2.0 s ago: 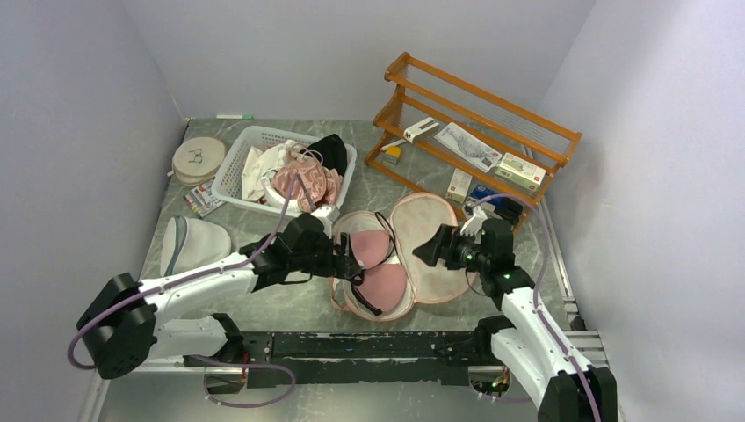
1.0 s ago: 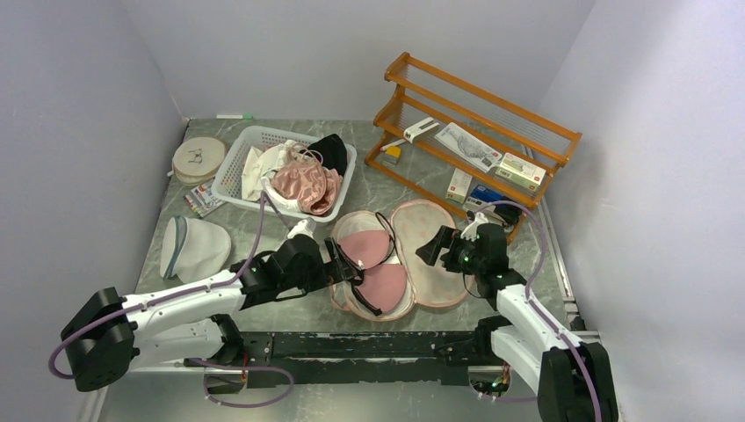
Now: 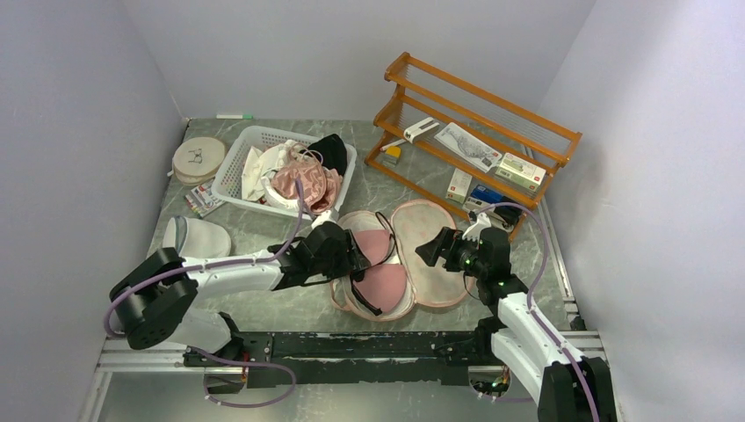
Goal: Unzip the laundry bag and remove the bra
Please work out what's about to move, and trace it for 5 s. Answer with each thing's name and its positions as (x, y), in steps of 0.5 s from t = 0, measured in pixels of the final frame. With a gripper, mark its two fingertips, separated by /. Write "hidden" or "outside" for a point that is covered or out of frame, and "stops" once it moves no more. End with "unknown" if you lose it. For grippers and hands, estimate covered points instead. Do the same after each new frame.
pink bra with black straps: (375, 267) (375, 266) (371, 251) (313, 106) (300, 154) (278, 161) (267, 145) (282, 156) (288, 164) stops
robot's left gripper: (352, 269)/(370, 263) (363, 259)/(363, 259) (366, 213)/(366, 213) (325, 88)/(325, 88) (306, 130)/(306, 130) (262, 97)/(262, 97) (277, 114)/(277, 114) (282, 164)/(282, 164) (280, 193)/(291, 187) (264, 196)/(289, 187) (310, 235)/(335, 235)

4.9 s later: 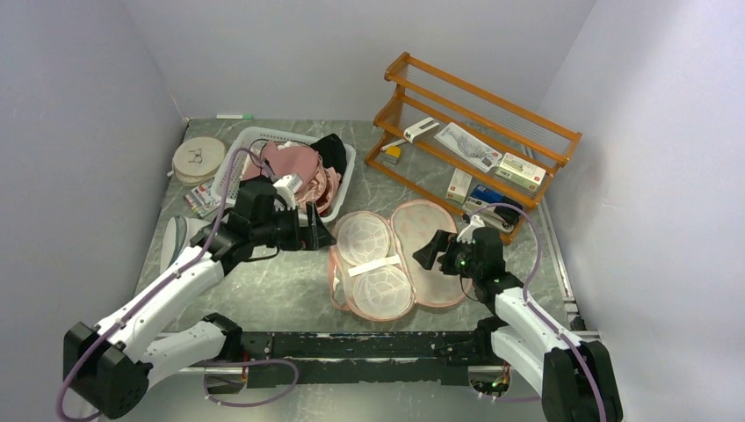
peach patterned laundry bag: (399, 261) (399, 261) (399, 261) (399, 261) (399, 259) (421, 250) (425, 250) (412, 254) (395, 256) (386, 256) (387, 255)
robot's left gripper: (309, 240)/(334, 240) (289, 143)/(321, 151) (274, 149)/(307, 157) (285, 153)/(316, 160) (291, 156)/(322, 163) (293, 157)/(323, 164) stops
robot's right gripper: (414, 254)/(437, 257) (432, 238)/(456, 245) (452, 235)/(478, 252) (444, 238)/(458, 249) (451, 242)/(452, 243) (478, 219)/(479, 220) (456, 215)/(457, 215) (401, 236)/(402, 236) (372, 251)/(373, 251) (369, 267)/(370, 267) (370, 270)/(372, 270)

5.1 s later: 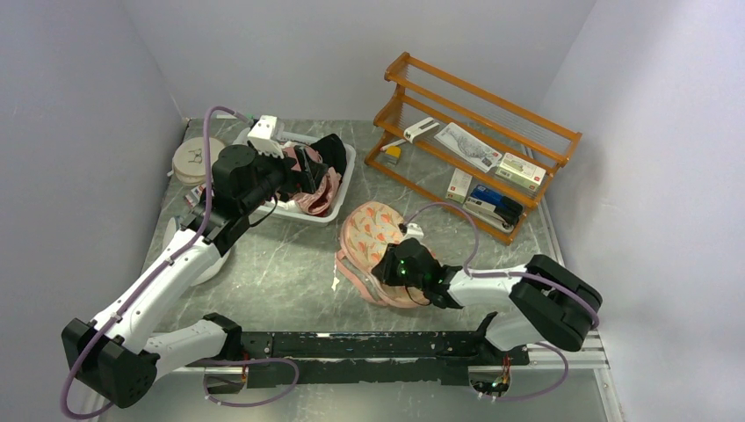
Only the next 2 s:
robot's left gripper: (297, 160)/(326, 166) (299, 162)/(329, 169) (298, 163)/(329, 173) (222, 113)/(260, 127) (194, 133)/(232, 143)
robot's right gripper: (373, 270)/(377, 270) (385, 251)/(413, 250) (424, 197)/(455, 202) (499, 142)/(544, 142) (523, 158)/(569, 161)

